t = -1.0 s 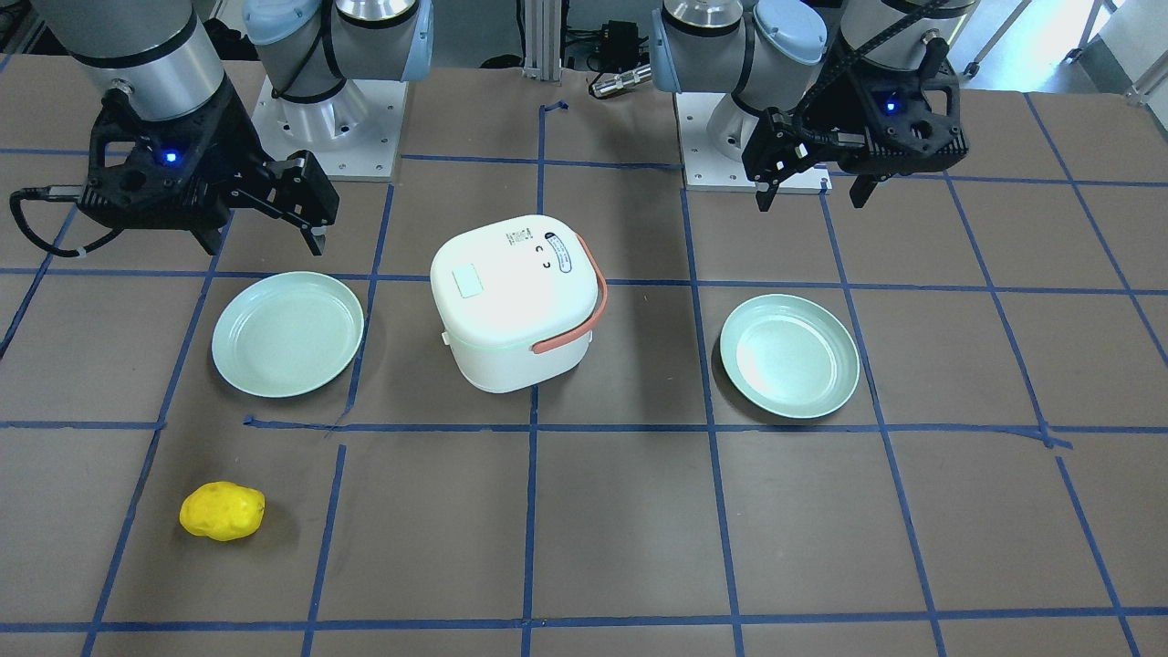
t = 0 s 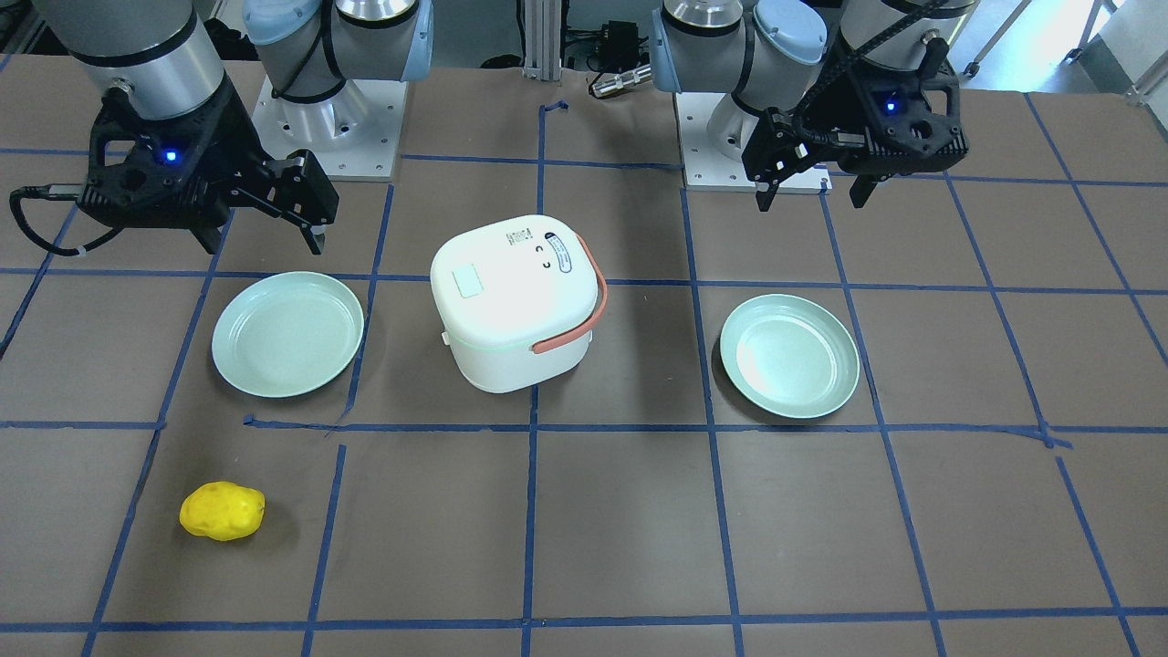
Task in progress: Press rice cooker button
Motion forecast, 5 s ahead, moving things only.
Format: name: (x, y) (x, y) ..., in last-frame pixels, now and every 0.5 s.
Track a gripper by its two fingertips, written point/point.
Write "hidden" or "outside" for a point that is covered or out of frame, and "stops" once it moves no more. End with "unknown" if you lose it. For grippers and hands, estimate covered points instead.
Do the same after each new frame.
robot's right gripper: (315, 248)/(220, 246) (317, 247)/(222, 245) (316, 245)/(224, 244) (331, 239)/(293, 241) (404, 241)/(400, 241) (449, 256)/(448, 256) (455, 274)/(455, 274) (458, 281)/(457, 282) (459, 286)/(458, 287) stops

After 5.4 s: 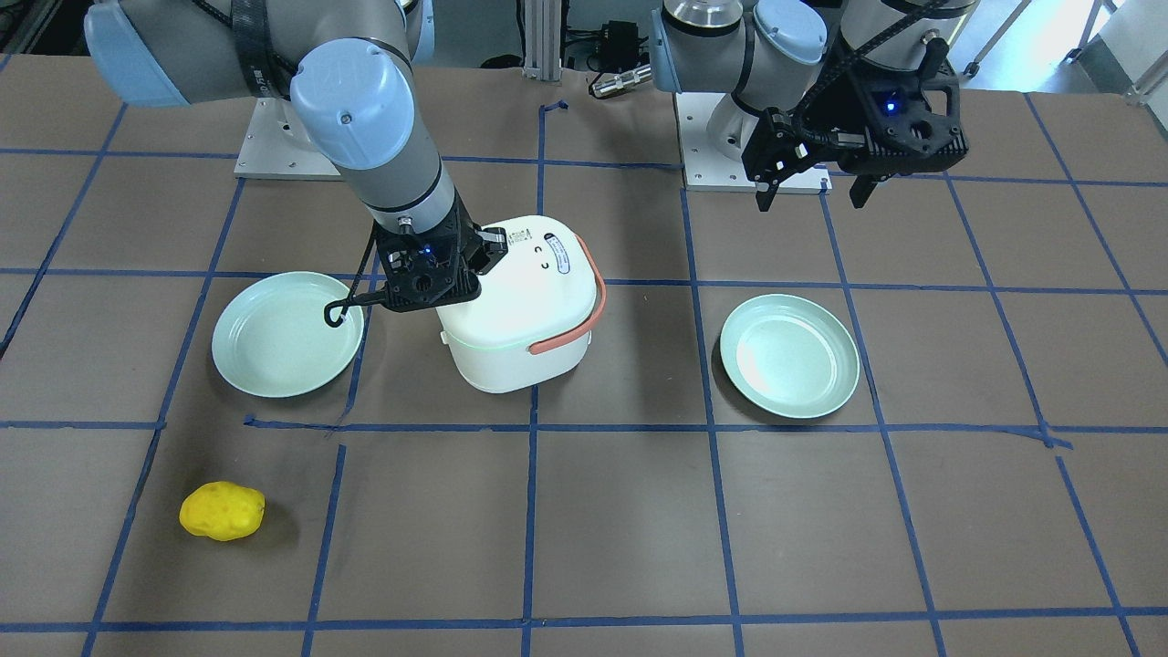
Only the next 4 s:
white rice cooker lid: (515, 274) (525, 261) (534, 249) (547, 236) (561, 223) (575, 210) stops
robot's right gripper: (466, 287)/(465, 288) (467, 287)/(466, 287) (490, 256)/(460, 260) (491, 200)/(398, 209) (367, 234)/(269, 232) (295, 253)/(195, 246) stops

